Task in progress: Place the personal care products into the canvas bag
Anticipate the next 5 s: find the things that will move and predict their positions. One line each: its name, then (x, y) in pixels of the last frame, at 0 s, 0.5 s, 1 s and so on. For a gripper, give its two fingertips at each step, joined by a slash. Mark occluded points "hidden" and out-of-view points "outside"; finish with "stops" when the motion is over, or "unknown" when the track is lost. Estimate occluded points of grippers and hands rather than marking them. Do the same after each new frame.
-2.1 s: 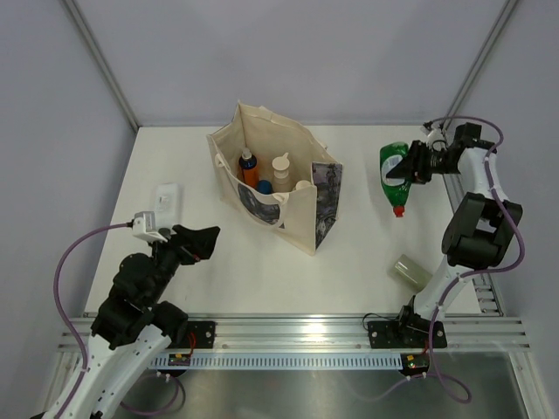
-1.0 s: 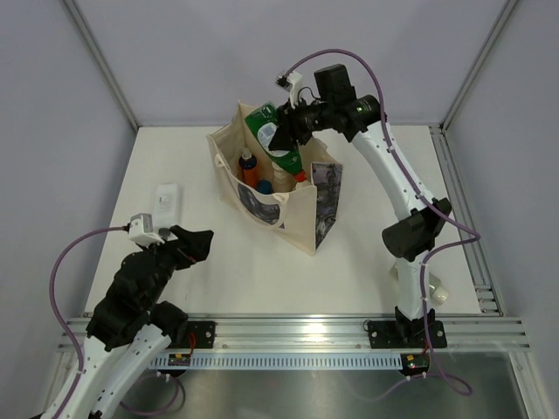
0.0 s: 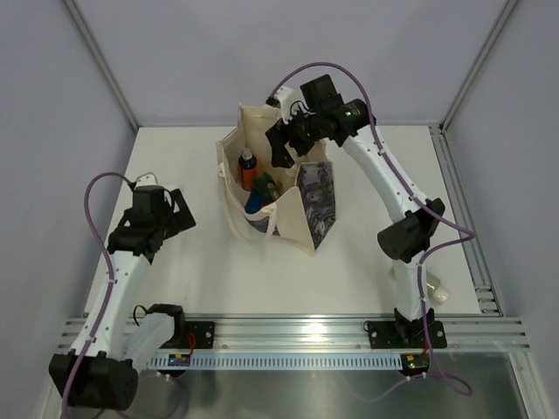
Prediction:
white bottle with dark cap: hidden (167, 208) (167, 207) (174, 210) (195, 219) (197, 207) (206, 177) (218, 145) (240, 137) (252, 158) hidden
robot's left gripper: (159, 231)/(189, 218) (161, 217)/(189, 209) (152, 214)/(178, 211) (160, 215)/(184, 210) (191, 226)/(203, 210) (194, 219)/(200, 203) (193, 200)/(194, 185) (200, 163)/(197, 150) (232, 146)/(240, 133) (244, 168)/(261, 157) (236, 147)/(260, 138)
robot's right gripper: (273, 164)/(289, 145) (320, 151)/(334, 121) (343, 187)/(354, 168) (354, 181)/(366, 162) (355, 187)/(366, 169) (355, 187)/(367, 170) (355, 187)/(367, 170) (356, 187)/(367, 171) (356, 188)/(367, 172) (359, 188)/(372, 172) (368, 203)/(384, 185)

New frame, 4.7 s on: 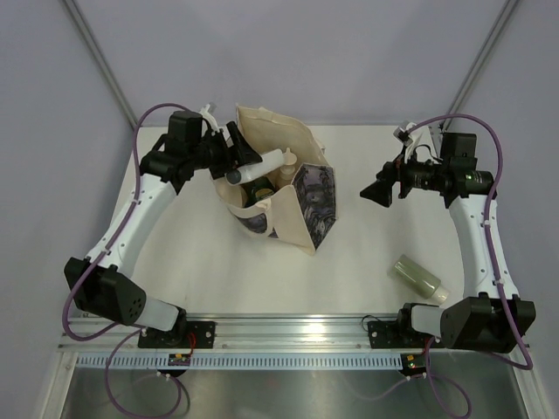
pale olive bottle with white cap: (420, 278) (420, 278) (420, 278) (418, 277) (415, 275) (404, 253) (395, 214) (378, 165) (314, 134) (277, 144) (279, 172)
robot's left gripper: (240, 167)/(260, 157) (232, 142)/(258, 136) (177, 186)/(209, 186) (166, 223)/(196, 216) (171, 225)/(200, 217) (174, 224)/(202, 217) (176, 225)/(204, 216) (178, 219)/(206, 210) (177, 214)/(206, 205) (175, 217)/(204, 209) (176, 218)/(205, 212)
robot's right gripper: (361, 193)/(377, 176) (374, 211)/(391, 192) (400, 274)/(416, 254) (404, 284)/(419, 263) (410, 288)/(426, 268) (383, 246)/(399, 236) (380, 208)/(394, 206) (372, 151)/(381, 150) (302, 119)/(307, 112) (259, 131)/(269, 120) (272, 175)/(284, 159)

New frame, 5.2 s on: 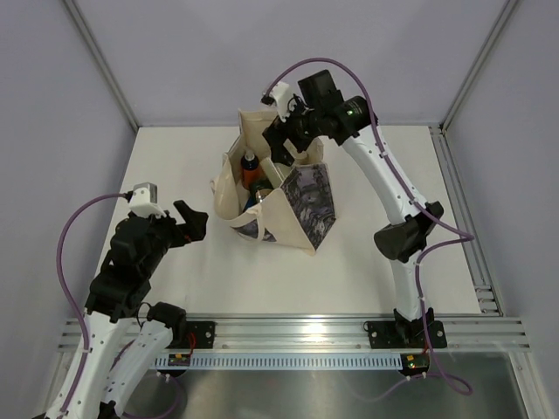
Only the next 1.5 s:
robot's left gripper: (176, 219)/(206, 213) (171, 223)/(201, 217) (163, 228)/(194, 220) (158, 233)/(189, 224)
robot's right gripper: (273, 160)/(289, 136) (363, 104)/(395, 96) (399, 163)/(434, 165) (399, 162)/(434, 165)

